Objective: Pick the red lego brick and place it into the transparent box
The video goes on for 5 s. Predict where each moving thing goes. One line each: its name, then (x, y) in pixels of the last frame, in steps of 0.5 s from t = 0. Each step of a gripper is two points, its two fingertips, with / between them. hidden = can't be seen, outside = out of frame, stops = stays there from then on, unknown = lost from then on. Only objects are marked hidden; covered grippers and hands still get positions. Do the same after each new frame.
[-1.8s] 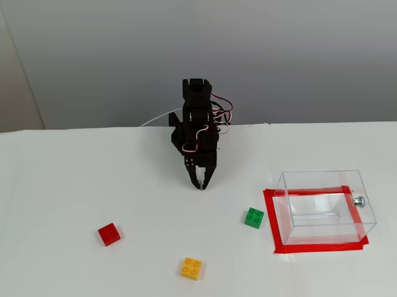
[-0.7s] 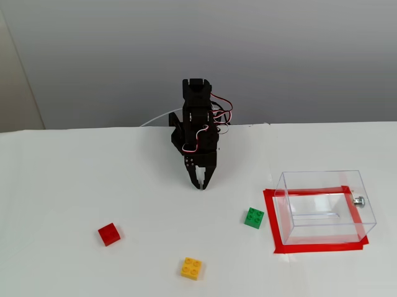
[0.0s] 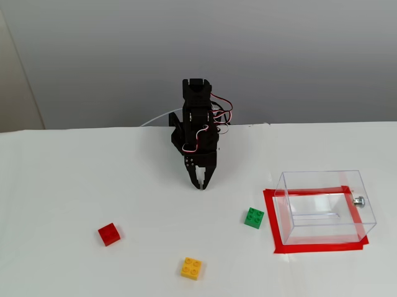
gripper: (202, 201)/(201, 201) (202, 201)/(201, 201) (203, 205)/(201, 205) (200, 207)/(199, 207) (175, 211)/(173, 211) (149, 215)/(148, 214) (130, 226)/(129, 226) (121, 234)/(120, 233) (110, 237)/(109, 235) (112, 238)/(99, 220) (117, 242)/(102, 224)

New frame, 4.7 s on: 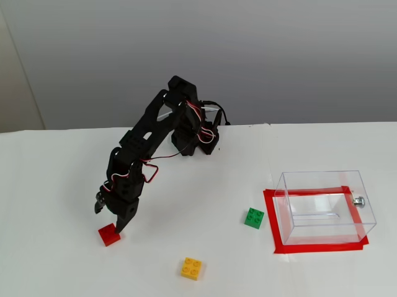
red lego brick: (109, 235) (109, 235) (109, 235) (109, 235) (110, 239) (107, 239) (116, 230) (139, 216) (188, 206) (237, 197) (279, 189)
gripper: (115, 240)/(101, 222) (120, 244)/(105, 226) (122, 247)/(107, 230) (120, 249)/(106, 232) (120, 249)/(113, 241) (120, 249)/(113, 241) (114, 243)/(106, 235) (145, 230)/(133, 224) (197, 221)/(181, 219) (251, 211)/(237, 215) (285, 194)/(275, 201)

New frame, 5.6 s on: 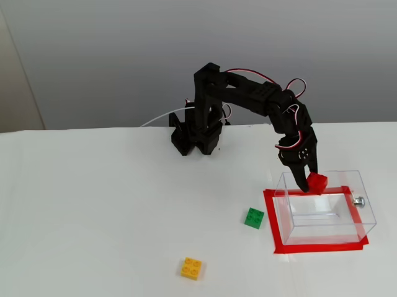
red lego brick: (316, 184) (321, 188) (324, 189) (317, 207) (312, 222) stops
gripper: (315, 190)/(310, 199) (318, 193)/(313, 202) (321, 194)/(316, 204) (321, 193)/(313, 210) (318, 197)/(318, 197) (302, 196)/(302, 196) (261, 193)/(261, 193) (220, 187)/(220, 187) (201, 194)/(201, 194) (201, 206)/(201, 206) (209, 213)/(209, 213)

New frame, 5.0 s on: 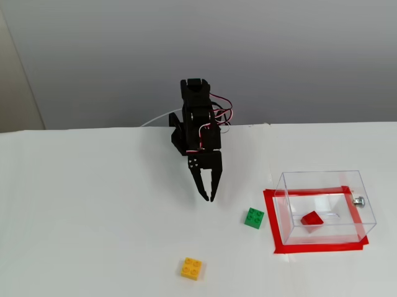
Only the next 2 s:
gripper: (209, 213)/(209, 213) (207, 211)/(207, 211) (205, 200)/(205, 200) stops

